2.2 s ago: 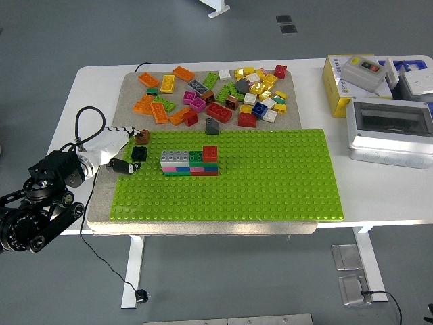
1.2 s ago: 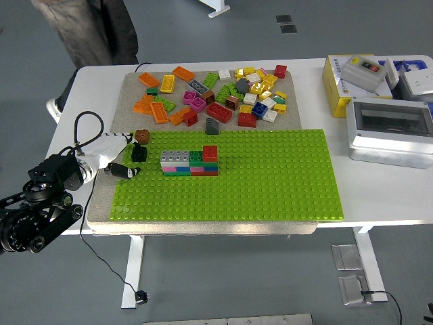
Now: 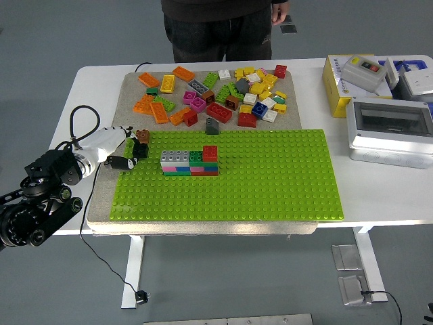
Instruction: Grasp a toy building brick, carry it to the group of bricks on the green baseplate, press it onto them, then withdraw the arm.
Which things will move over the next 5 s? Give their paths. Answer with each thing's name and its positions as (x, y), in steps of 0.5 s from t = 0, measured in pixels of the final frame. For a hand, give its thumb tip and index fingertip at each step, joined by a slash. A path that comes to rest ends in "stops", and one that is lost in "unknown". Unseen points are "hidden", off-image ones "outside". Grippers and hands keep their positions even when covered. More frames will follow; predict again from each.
black square brick: (140, 151) (140, 138) (163, 130) (187, 142) (191, 149) (193, 152) stops
left robot hand: (137, 159)/(139, 144) (137, 147)/(138, 131) (160, 141)/(160, 123) (183, 152)/(186, 134) (188, 158)/(190, 142) (190, 161)/(193, 144) stops
human hand on the left: outside outside outside (191, 36)/(190, 52) (179, 48)/(175, 58) (174, 58)/(168, 62) (175, 49)/(170, 52) (164, 32)/(161, 35) (137, 21)/(136, 28) (109, 19)/(107, 30) (116, 34)/(115, 38)
human hand on the right: (274, 21)/(277, 24) (284, 38)/(286, 41) (271, 37)/(273, 40) (268, 36)/(270, 42) (271, 38)/(275, 46) (274, 45)/(277, 49) (276, 49)/(278, 51) (272, 55)/(276, 58) (250, 53)/(254, 56) (228, 52)/(232, 56) (256, 80)/(269, 89)

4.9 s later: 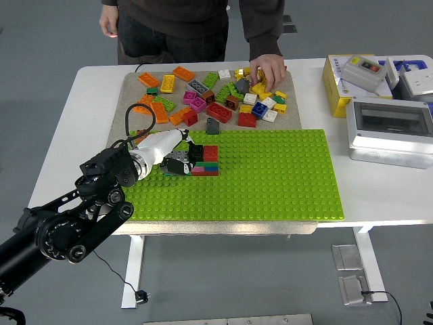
pink square brick: (190, 97) (190, 97) (190, 97) (182, 92) (169, 82) hidden hidden hidden hidden (139, 155) (139, 155)
left robot hand: (193, 163)/(194, 146) (193, 163)/(198, 144) (193, 164)/(195, 144) (193, 162)/(194, 142) (197, 161)/(192, 137) (198, 165)/(192, 144) (202, 168)/(195, 147) (203, 168)/(196, 147) (198, 162)/(190, 141) (160, 144)/(151, 120) (106, 134)/(94, 110)
human hand on the left: (115, 33)/(114, 37) (118, 39)/(119, 43) (117, 42)/(117, 47) (116, 38)/(117, 42) (116, 32)/(117, 37) (114, 28)/(115, 34) (111, 23)/(113, 29) (92, 19)/(93, 26) (44, 19)/(39, 29) (32, 50)/(32, 58) outside
human hand on the right: (255, 83)/(267, 91) (261, 70)/(278, 80) (272, 67)/(280, 76) (222, 71)/(227, 82) (166, 74)/(168, 92) (129, 120)/(138, 126) (128, 133)/(134, 142) (136, 90)/(139, 96) (148, 35)/(153, 40) outside outside

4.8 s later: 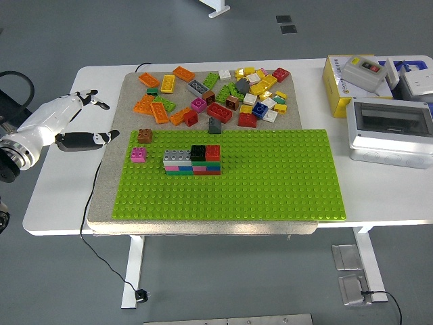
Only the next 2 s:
left robot hand: (118, 133)/(109, 108) (87, 135)/(72, 112) (81, 132)/(66, 111) (79, 132)/(65, 112) (81, 135)/(67, 116)

